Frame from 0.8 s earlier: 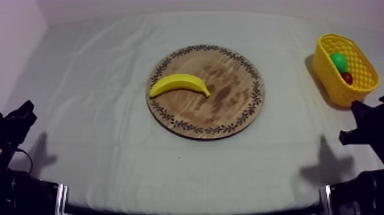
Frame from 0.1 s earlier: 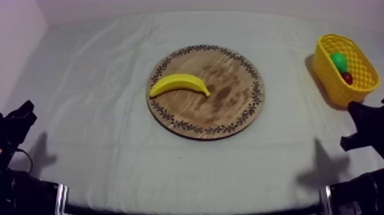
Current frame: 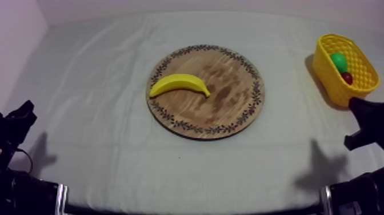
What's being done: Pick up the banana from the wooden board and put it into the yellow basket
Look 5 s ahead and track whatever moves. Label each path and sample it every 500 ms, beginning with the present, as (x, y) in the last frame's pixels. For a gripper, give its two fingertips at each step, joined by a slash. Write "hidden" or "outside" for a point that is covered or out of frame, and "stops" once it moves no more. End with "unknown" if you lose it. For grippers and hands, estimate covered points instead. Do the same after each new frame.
yellow banana: (179, 84) (179, 84) (179, 84) (179, 84) (179, 84) (179, 84) (179, 84) (179, 84) (179, 83) (211, 59) (276, 30)
robot's right gripper: (357, 108)/(357, 107) (364, 38)/(365, 38) outside (227, 25)/(227, 25) (203, 43)/(203, 43) (198, 73)/(209, 34) (192, 81)/(202, 44) (187, 92)/(196, 59) (187, 89)/(191, 71) (208, 69)/(212, 53) (281, 36)/(289, 23)

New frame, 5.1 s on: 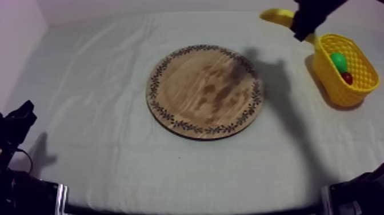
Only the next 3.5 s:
yellow banana: (290, 23) (346, 31) (354, 48) (347, 72) (345, 75) stops
robot's right gripper: (294, 33)/(304, 21) (348, 40)/(360, 32) (365, 66)/(376, 61) (352, 66)/(364, 60) (357, 61)/(361, 59) (362, 82)/(362, 82) (352, 121)/(352, 121) (357, 115)/(358, 115)

